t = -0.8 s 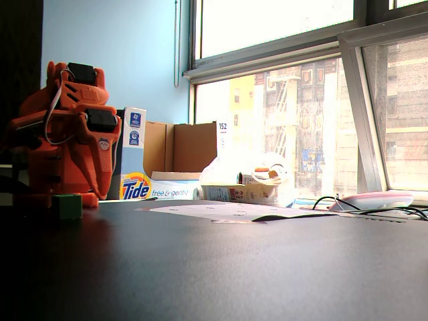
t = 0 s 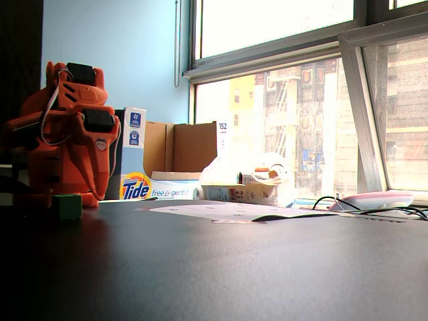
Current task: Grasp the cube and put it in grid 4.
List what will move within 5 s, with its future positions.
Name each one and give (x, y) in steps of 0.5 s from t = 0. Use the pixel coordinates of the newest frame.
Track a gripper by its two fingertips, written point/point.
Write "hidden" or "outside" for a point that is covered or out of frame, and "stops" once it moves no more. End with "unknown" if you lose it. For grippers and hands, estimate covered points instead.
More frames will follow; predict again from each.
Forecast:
green cube: (67, 207) (67, 207) (67, 207) (67, 207) (67, 207) (67, 207) (66, 207) (70, 194) (118, 140) (219, 122) (239, 161)
orange robot gripper: (99, 199)/(102, 199) (102, 199)/(105, 199) (105, 199)/(108, 199) (102, 198)/(106, 199) (89, 196)/(93, 196) (76, 196)/(81, 195) (67, 203)/(75, 202) (69, 199)/(72, 202) (112, 145)/(125, 146) (209, 130)/(231, 127) (230, 168)/(250, 167)

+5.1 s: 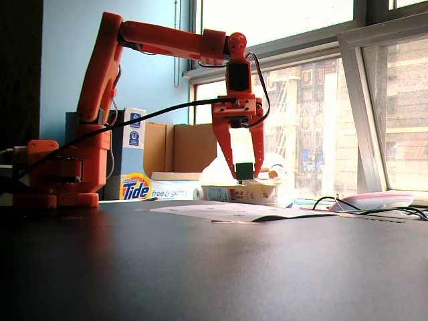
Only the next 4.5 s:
green cube: (244, 171) (265, 180) (269, 191) (269, 200) stops
orange robot gripper: (235, 179)/(255, 178) (256, 187)/(277, 185) (261, 199)/(280, 197) (257, 203)/(296, 199) (250, 128)/(289, 114) (167, 73)/(173, 66) (118, 161)/(120, 156) (106, 186)/(108, 183) (104, 192)/(106, 189) (104, 194)/(106, 190)

